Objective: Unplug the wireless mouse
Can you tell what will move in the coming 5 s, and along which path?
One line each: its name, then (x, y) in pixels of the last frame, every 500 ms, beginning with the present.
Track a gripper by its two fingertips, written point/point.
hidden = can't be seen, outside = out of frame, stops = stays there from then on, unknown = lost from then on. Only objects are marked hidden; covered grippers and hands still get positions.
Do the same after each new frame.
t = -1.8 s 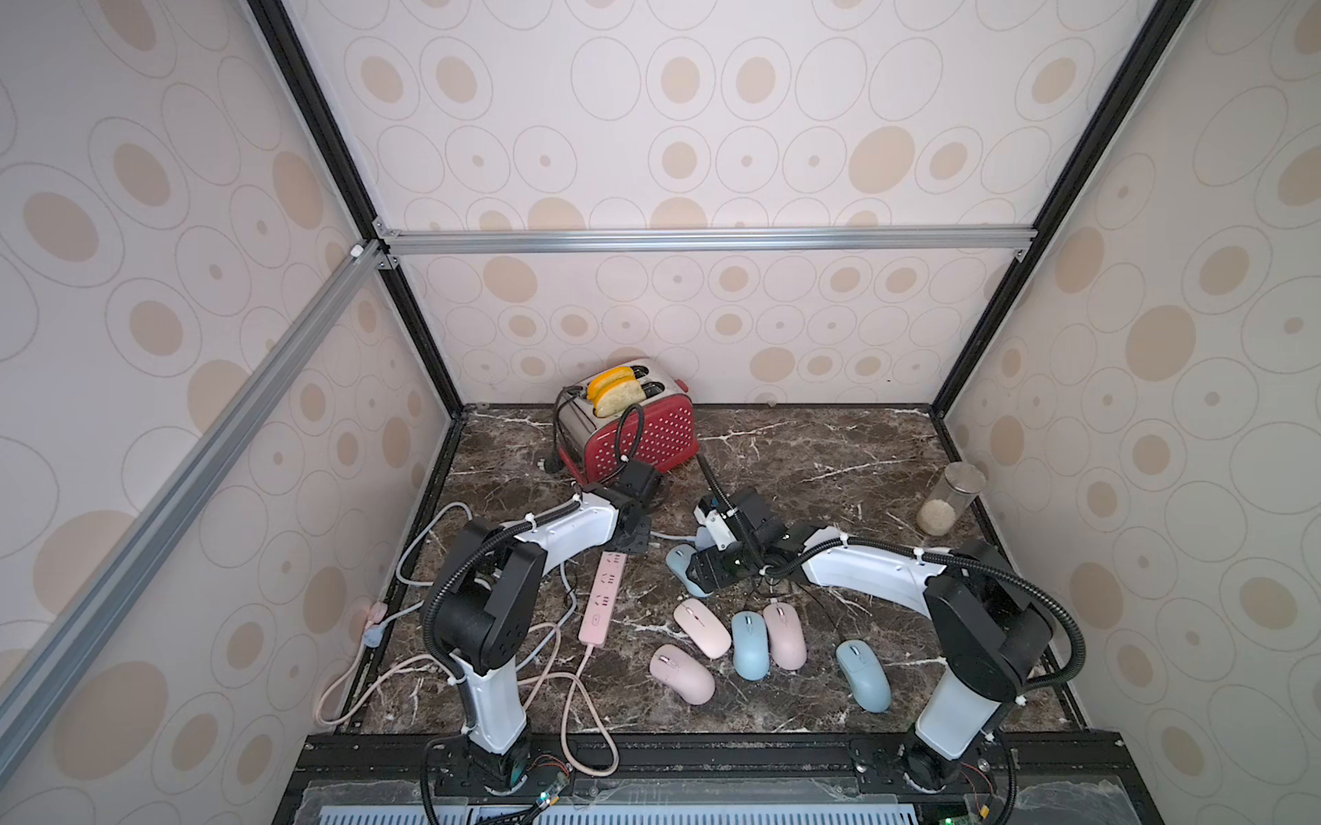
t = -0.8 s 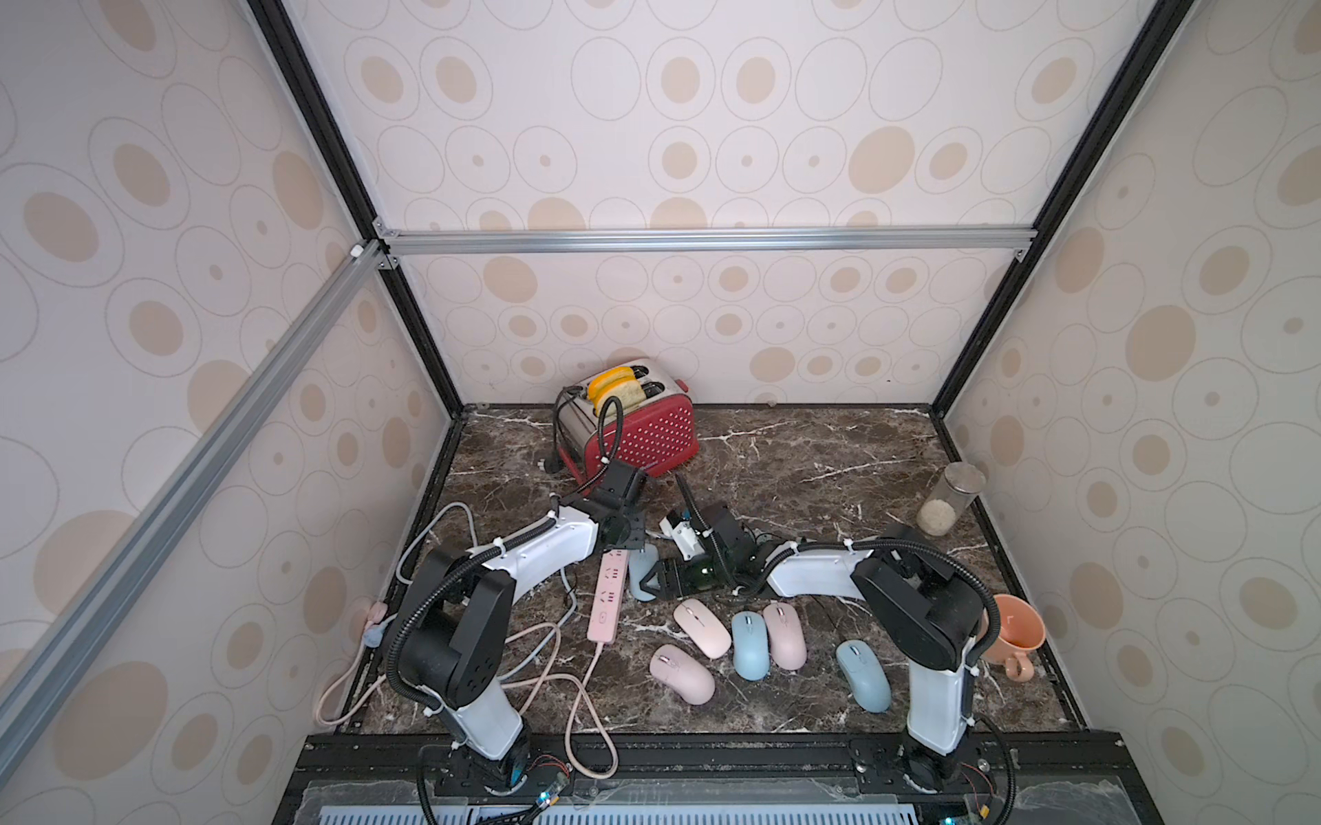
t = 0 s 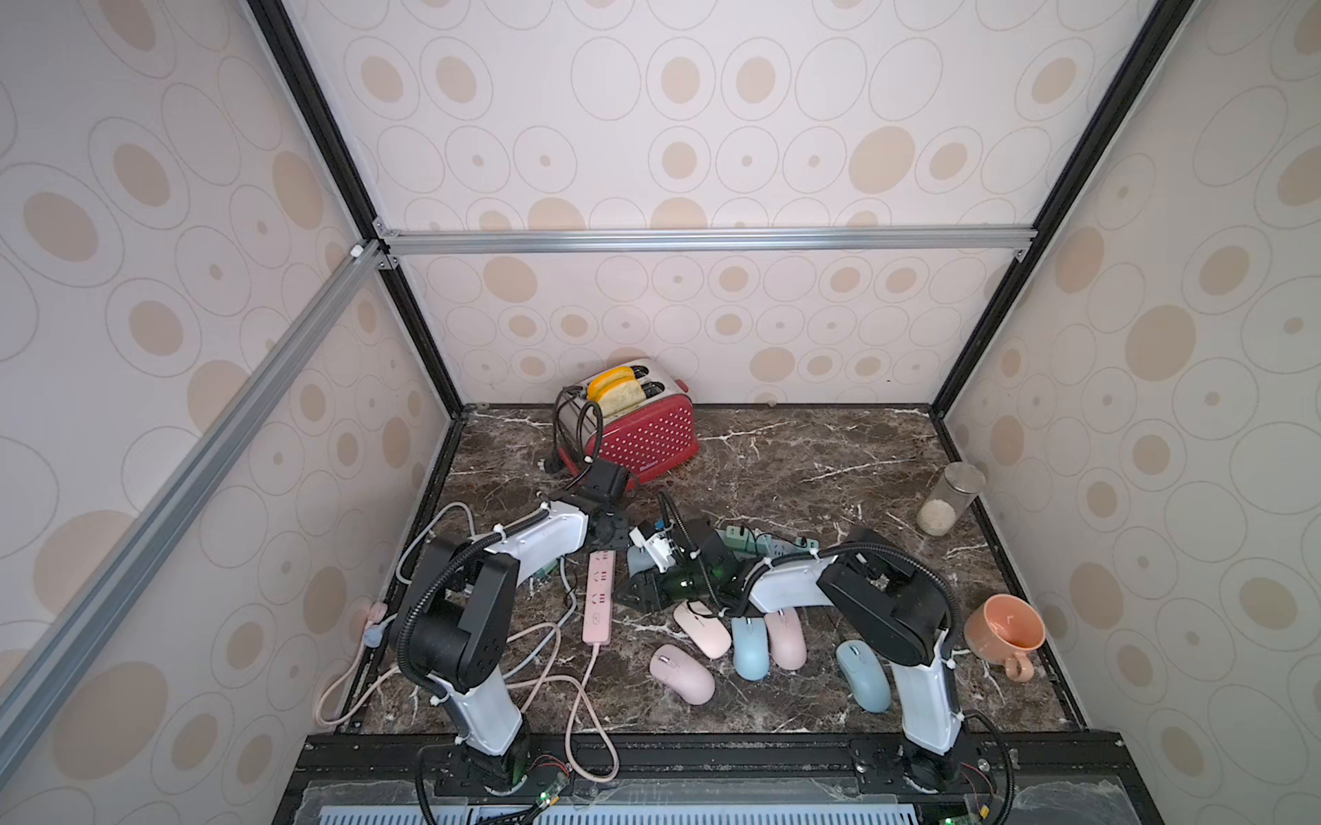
light blue mouse: (642, 563) (642, 557) (654, 546) stops

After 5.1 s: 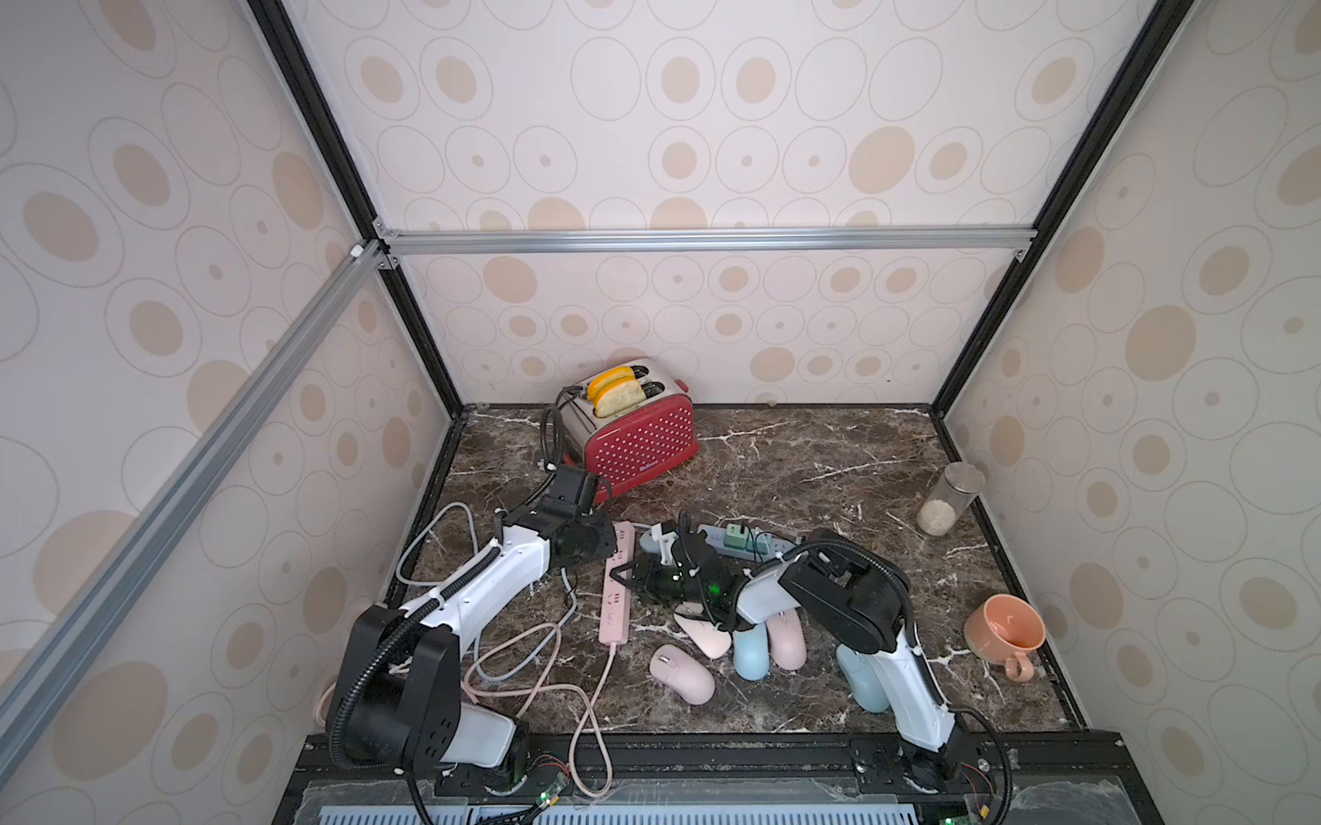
pink power strip: (617, 582) (617, 582) (617, 582) (612, 582) (614, 582) (615, 582) (615, 582) (611, 553) (605, 550) stops
left gripper: (597, 540)/(613, 547) (580, 530)/(597, 534) (553, 518)/(570, 522) (572, 494)/(586, 512) (603, 531)/(617, 553) (603, 598)/(638, 598) (607, 586)/(642, 590) (613, 547)/(642, 553) (626, 545)/(655, 550) (642, 528)/(668, 537) (673, 514)/(678, 545)
right gripper: (611, 571)/(625, 590) (611, 569)/(625, 588) (611, 569)/(625, 588) (615, 565)/(629, 585) (646, 571)/(658, 596) (679, 586)/(689, 613) (727, 586)/(735, 615) (735, 590)/(745, 619) (747, 580)/(755, 608) (766, 567)/(775, 596) (804, 559)/(808, 587)

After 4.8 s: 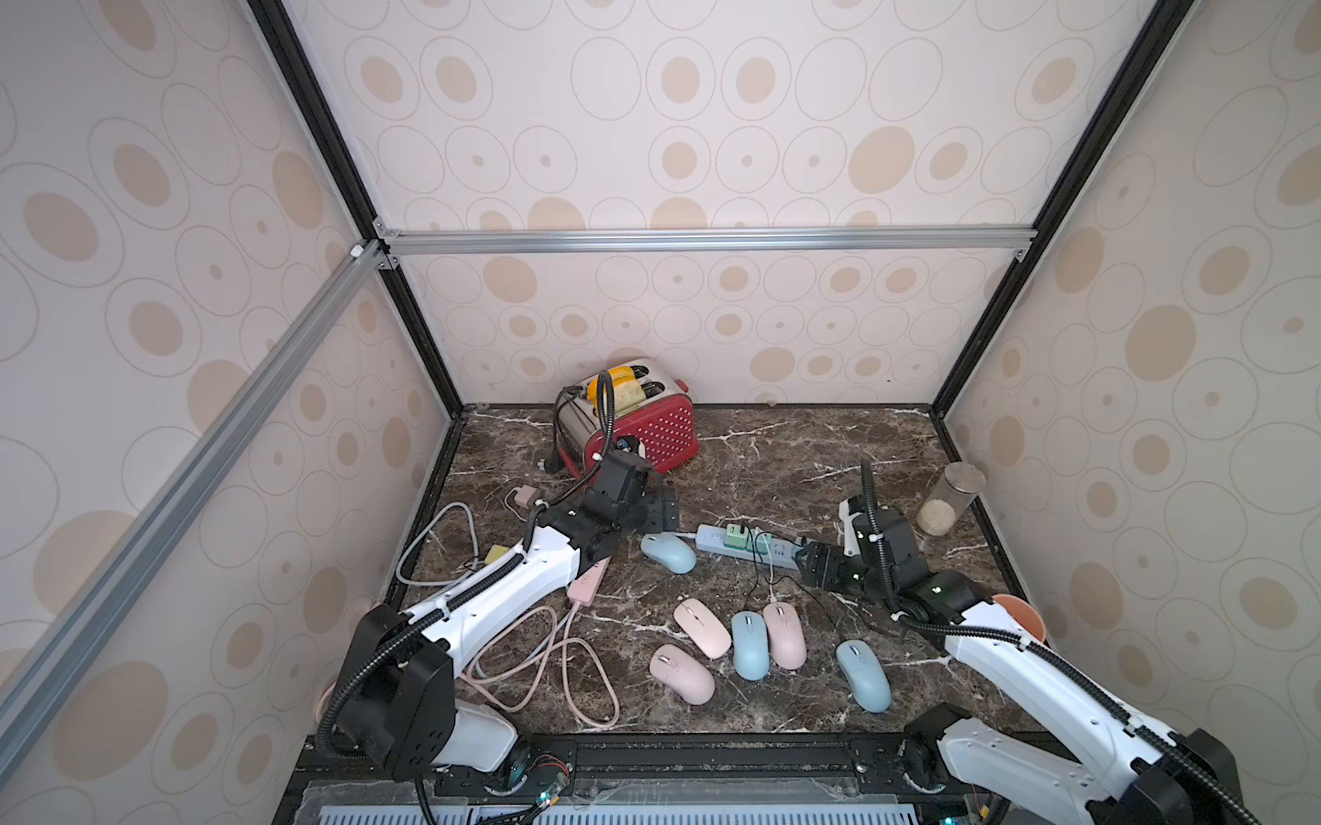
light blue mouse: (863, 674) (863, 674) (863, 674) (863, 674) (863, 678) (851, 677) (831, 671) (811, 665) (803, 662) (804, 656) (806, 646)
pink mouse: (784, 635) (784, 635) (784, 635) (784, 635) (784, 635) (781, 630) (776, 621) (770, 612) stops
left gripper: (663, 497)/(671, 528) (688, 540)/(690, 570) (712, 583)/(709, 612) (724, 603)/(716, 633) (720, 606)/(711, 636) (717, 608)/(708, 639) (717, 610)/(708, 641) (718, 612)/(708, 643) (718, 614)/(707, 645) (723, 606)/(713, 636) (730, 590)/(724, 620)
right gripper: (799, 555)/(803, 584) (813, 564)/(817, 592) (826, 574)/(830, 601) (833, 590)/(840, 618) (835, 632)/(861, 649) (825, 651)/(863, 660) (806, 646)/(846, 654) (788, 641)/(828, 648) stops

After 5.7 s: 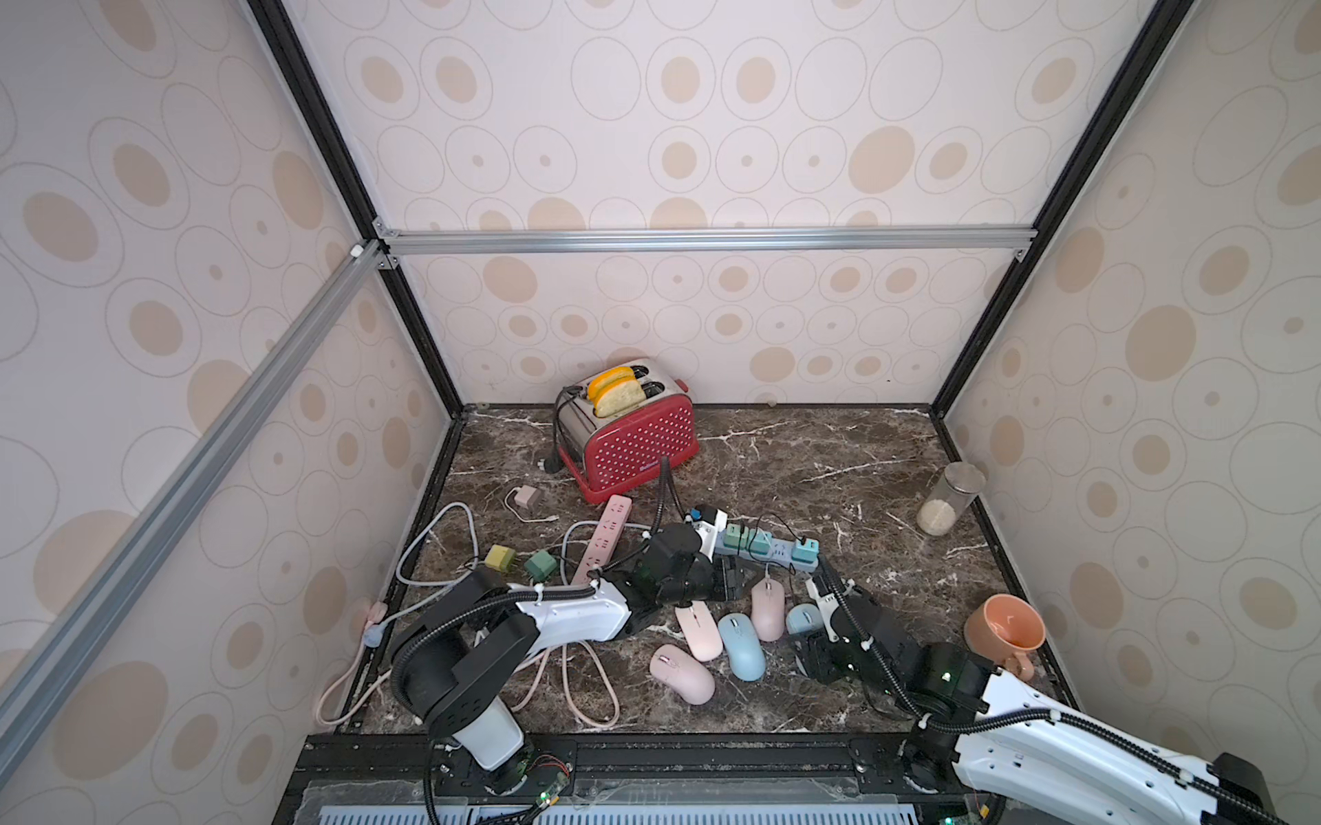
light blue mouse: (809, 631) (801, 631) (789, 619) (784, 617) (797, 638) (810, 660) stops
left gripper: (741, 569)/(739, 598) (778, 577)/(772, 602) (778, 575)/(772, 600) (778, 575)/(772, 600) (780, 573)/(773, 599) (782, 570)/(774, 598) (754, 562)/(747, 593) (716, 546)/(709, 577) (702, 534)/(694, 563) stops
right gripper: (789, 641)/(826, 631) (782, 641)/(819, 631) (772, 633)/(807, 619) (768, 631)/(801, 617) (781, 645)/(813, 630) (794, 659)/(825, 644) (811, 610)/(827, 620) (807, 559)/(813, 584) (795, 544)/(801, 568) (790, 538)/(794, 561) (787, 536)/(791, 559)

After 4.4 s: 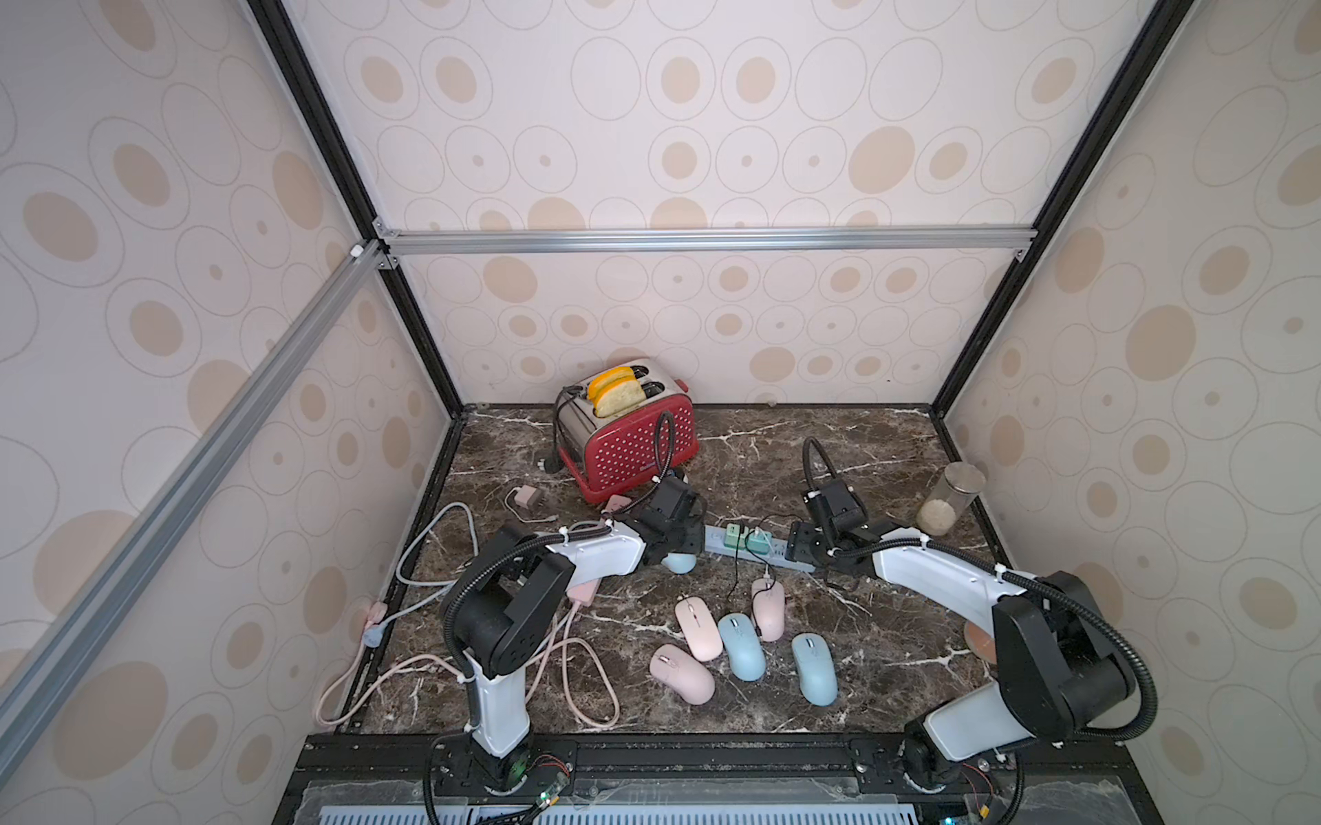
right gripper: (790, 538)/(795, 561) (789, 536)/(793, 559) (780, 534)/(784, 557) (774, 532)/(780, 555) stops

